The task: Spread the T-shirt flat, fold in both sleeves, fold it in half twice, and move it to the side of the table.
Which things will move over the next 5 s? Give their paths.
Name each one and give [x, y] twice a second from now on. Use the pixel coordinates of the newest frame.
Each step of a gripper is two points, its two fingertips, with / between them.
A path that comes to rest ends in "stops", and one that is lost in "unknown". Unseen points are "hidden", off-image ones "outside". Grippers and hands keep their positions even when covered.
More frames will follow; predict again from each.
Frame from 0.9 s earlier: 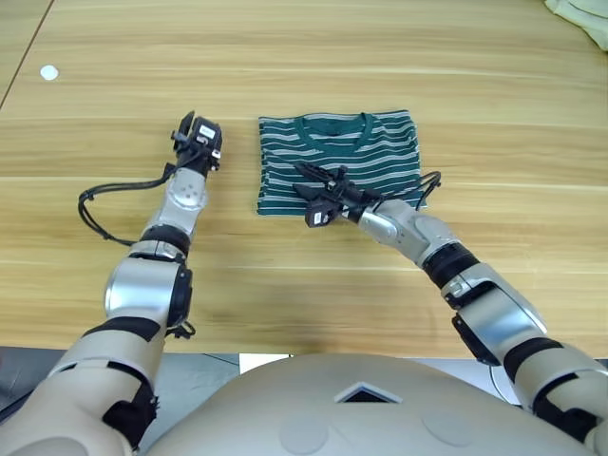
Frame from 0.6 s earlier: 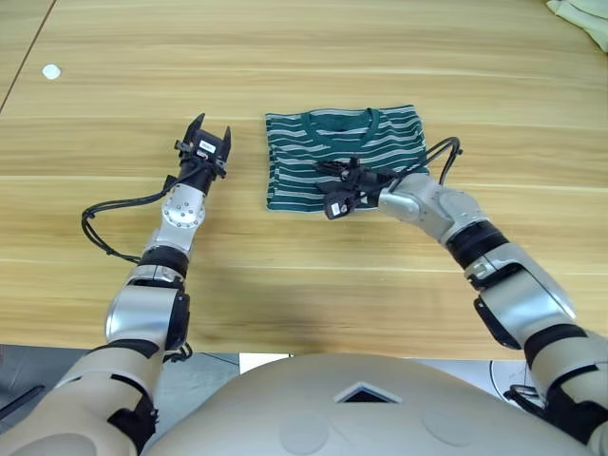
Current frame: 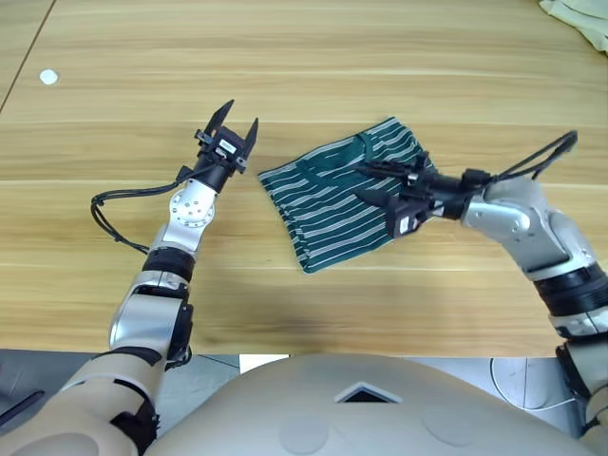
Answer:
green striped T-shirt: [353, 196] [350, 198] [325, 217] [324, 221] [365, 209] [371, 209] [354, 212] [337, 216] [332, 212] stops
left gripper: [234, 100]/[257, 118] [317, 170]/[315, 193] [273, 200]/[285, 230] [170, 67]/[204, 96] [185, 79]/[215, 105] [324, 118]/[332, 147] [339, 171]/[336, 195] [303, 194]/[302, 219] [242, 237]/[248, 267] [265, 241]/[261, 273] [281, 243]/[278, 274]
right gripper: [352, 167]/[353, 192] [365, 107]/[352, 137] [368, 145]/[358, 171] [323, 233]/[322, 254] [396, 222]/[396, 241] [437, 87]/[407, 121] [444, 86]/[416, 115] [429, 132]/[408, 159] [423, 230]/[414, 258] [402, 251]/[398, 279] [385, 254]/[388, 284]

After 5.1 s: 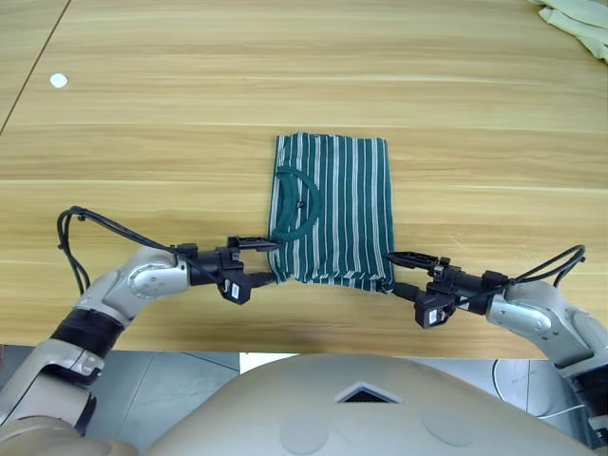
green striped T-shirt: [331, 211] [331, 211] [329, 216] [322, 228] [319, 200] [315, 192] [309, 177] [308, 171] [316, 169] [490, 174] [535, 177]
left gripper: [282, 245]/[280, 276] [287, 254]/[285, 275] [287, 272]/[286, 280] [283, 283]/[283, 291] [272, 206]/[276, 212] [268, 175]/[272, 181] [234, 126]/[250, 147] [185, 116]/[212, 130] [109, 99]/[145, 102] [121, 134]/[155, 132] [188, 140]/[221, 142]
right gripper: [382, 256]/[387, 286] [379, 266]/[383, 286] [380, 276]/[384, 284] [389, 261]/[390, 271] [385, 193]/[385, 203] [368, 163]/[366, 175] [374, 106]/[361, 131] [338, 103]/[318, 130] [327, 138]/[309, 155] [496, 162]/[479, 176] [453, 152]/[430, 161]

